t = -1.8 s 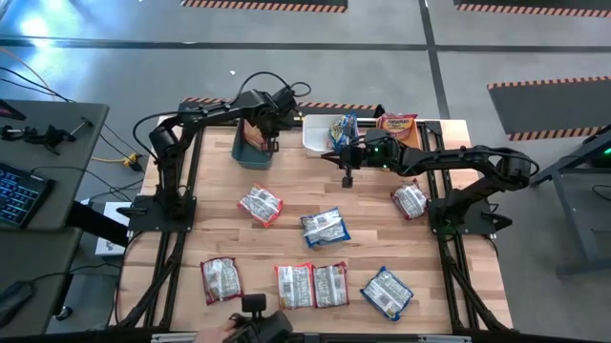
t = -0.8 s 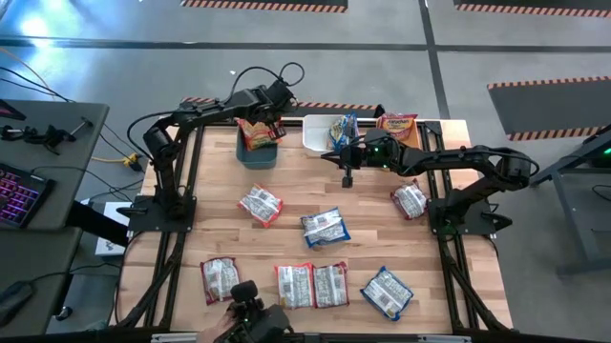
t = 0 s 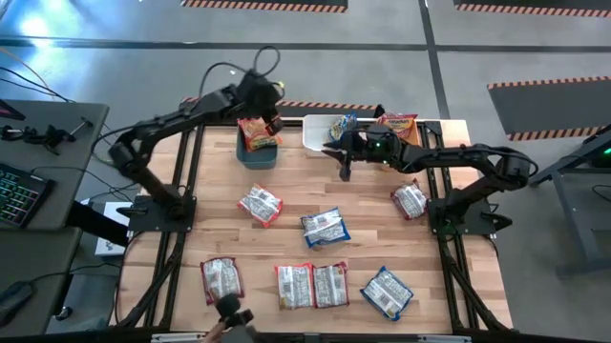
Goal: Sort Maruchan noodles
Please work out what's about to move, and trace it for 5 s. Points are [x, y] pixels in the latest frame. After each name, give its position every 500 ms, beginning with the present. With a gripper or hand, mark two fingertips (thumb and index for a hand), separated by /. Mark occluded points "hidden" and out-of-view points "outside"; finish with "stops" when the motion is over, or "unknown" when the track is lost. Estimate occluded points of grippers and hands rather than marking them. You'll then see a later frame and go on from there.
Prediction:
hand on the left: [221, 334]/[223, 324] outside outside outside [202, 335]/[207, 320] [195, 336]/[200, 324] outside outside [198, 338]/[202, 326] [212, 331]/[212, 317] [228, 333]/[226, 320]
robot's left gripper: [274, 105]/[277, 109] [261, 118]/[264, 122] [264, 116]/[270, 122] [266, 115]/[266, 115] [260, 105]/[260, 105] [253, 110]/[256, 114] [260, 110]/[268, 117] [261, 118]/[264, 122] [258, 113]/[258, 113] [258, 106]/[258, 106] [267, 118]/[267, 118]
robot's right gripper: [322, 150]/[323, 146] [322, 141]/[323, 134] stops

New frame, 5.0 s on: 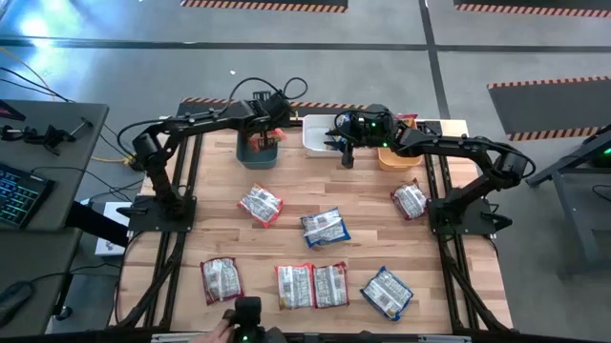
robot's left gripper: [267, 118]/[267, 118] [267, 115]/[268, 117] [263, 110]/[263, 110] [271, 112]/[271, 112] [279, 114]/[279, 114] [275, 120]/[275, 120] [265, 143]/[266, 147] [270, 142]/[271, 152] [269, 145]/[269, 156] [262, 148]/[262, 149] [264, 138]/[264, 138]
robot's right gripper: [324, 141]/[325, 135] [324, 141]/[325, 135] [324, 141]/[325, 135] [301, 134]/[302, 127] [282, 128]/[286, 116] [283, 128]/[286, 116] [303, 130]/[304, 124] [324, 127]/[324, 127] [328, 124]/[328, 124] [328, 124]/[328, 124] [319, 127]/[319, 127]

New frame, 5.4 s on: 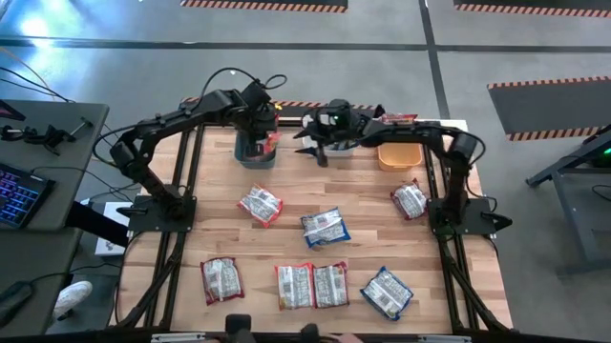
red-orange Maruchan noodle packet: [264, 140] [267, 138] [267, 133] [262, 126] [259, 126] [259, 125] [260, 125] [261, 125] [264, 124] [264, 123] [258, 121]
hand on the right: [329, 341]/[334, 335] [307, 337]/[311, 327] [302, 335]/[305, 323] [298, 332]/[301, 320] [295, 328]/[291, 317] [294, 327]/[290, 317] [293, 327]/[289, 317] [296, 327]/[293, 317] [318, 328]/[314, 318] [324, 332]/[321, 323] [309, 338]/[307, 331]
robot's left gripper: [267, 138]/[267, 138] [271, 140]/[271, 140] [270, 137]/[270, 137] [259, 127]/[259, 127] [243, 123]/[244, 124] [257, 126]/[263, 137] [266, 115]/[273, 129] [269, 124]/[269, 125] [266, 119]/[266, 119] [256, 116]/[256, 116] [250, 113]/[250, 113]
robot's right gripper: [295, 151]/[293, 139] [276, 150]/[273, 136] [272, 146]/[270, 140] [272, 128]/[271, 128] [272, 128]/[272, 128] [271, 127]/[271, 127] [271, 128]/[271, 128] [271, 129]/[271, 127] [283, 117]/[283, 108] [292, 114]/[290, 108] [272, 118]/[270, 110]

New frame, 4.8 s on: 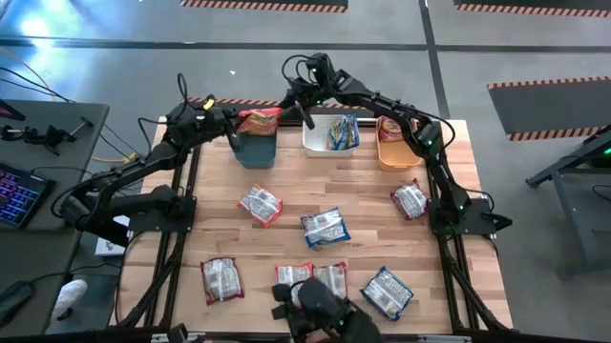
red-orange Maruchan noodle packet: [260, 122] [257, 121] [257, 121] [257, 120] [258, 119] [259, 121] [259, 123] [259, 125] [259, 127] [259, 132] [259, 135]
hand on the left: outside [198, 339]/[193, 334] [196, 338]/[191, 332] outside outside outside outside outside outside outside [175, 341]/[178, 332]
hand on the right: [313, 336]/[311, 329] [306, 339]/[304, 331] [307, 338]/[304, 331] [307, 337]/[303, 329] [306, 334]/[300, 326] [305, 333]/[299, 325] [305, 333]/[299, 326] [305, 333]/[300, 326] outside outside outside
robot's right gripper: [278, 118]/[275, 111] [271, 114]/[271, 113] [271, 111]/[271, 111] [274, 113]/[274, 113] [273, 113]/[273, 113] [274, 116]/[274, 116] [273, 117]/[273, 117] [275, 121]/[275, 121] [274, 125]/[274, 123] [275, 123]/[275, 122] [276, 118]/[276, 116]

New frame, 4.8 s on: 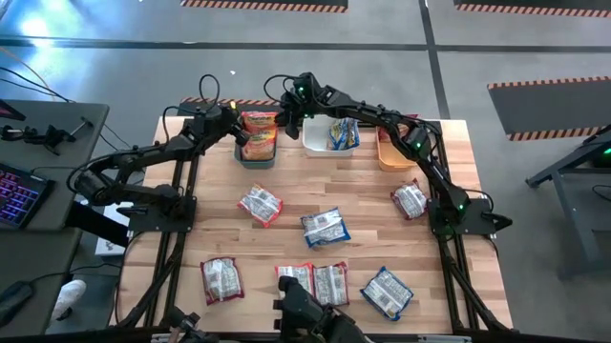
maroon Maruchan noodle packet: [410, 199] [410, 199] [410, 199] [410, 199] [410, 199] [410, 199] [410, 199] [410, 199] [409, 196] [381, 194] [369, 191]
hand on the right: outside [309, 339]/[306, 332] [310, 338]/[306, 331] [348, 335]/[342, 322] outside outside outside outside outside outside outside
robot's left gripper: [236, 111]/[244, 117] [242, 114]/[246, 117] [250, 119]/[252, 122] [255, 125]/[255, 125] [270, 148]/[270, 148] [283, 190]/[283, 190] [287, 200]/[287, 200] [288, 203]/[288, 203] [289, 194]/[289, 194] [287, 170]/[287, 170] [283, 157]/[283, 157]
robot's right gripper: [275, 120]/[275, 119] [282, 125]/[283, 124] [280, 125]/[281, 120] [300, 117]/[300, 117] [339, 132]/[339, 132] [353, 166]/[353, 165] [358, 205]/[358, 205] [392, 201]/[396, 196] [398, 200]/[405, 193] [378, 191]/[378, 191] [366, 182]/[367, 180]

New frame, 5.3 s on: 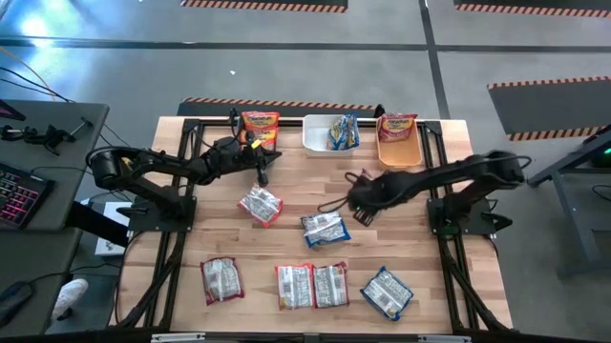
maroon Maruchan noodle packet: [368, 191] [361, 190] [355, 189] [351, 189] [350, 190] [347, 190] [346, 191] hidden [346, 191] stops
robot's left gripper: [282, 154]/[282, 154] [283, 152]/[283, 152] [284, 155]/[284, 155] [293, 165]/[293, 174] [299, 166]/[300, 175] [300, 165]/[301, 174] [302, 170]/[302, 181] [316, 191]/[314, 203] [331, 192]/[329, 203] [331, 193]/[331, 194] [331, 187]/[331, 187]
robot's right gripper: [367, 201]/[373, 193] [367, 200]/[371, 193] [357, 191]/[357, 191] [350, 189]/[350, 189] [352, 207]/[358, 198] [354, 201]/[355, 200] [344, 202]/[344, 202] [342, 201]/[342, 201] [344, 197]/[344, 197] [343, 197]/[343, 197] [366, 215]/[368, 210]

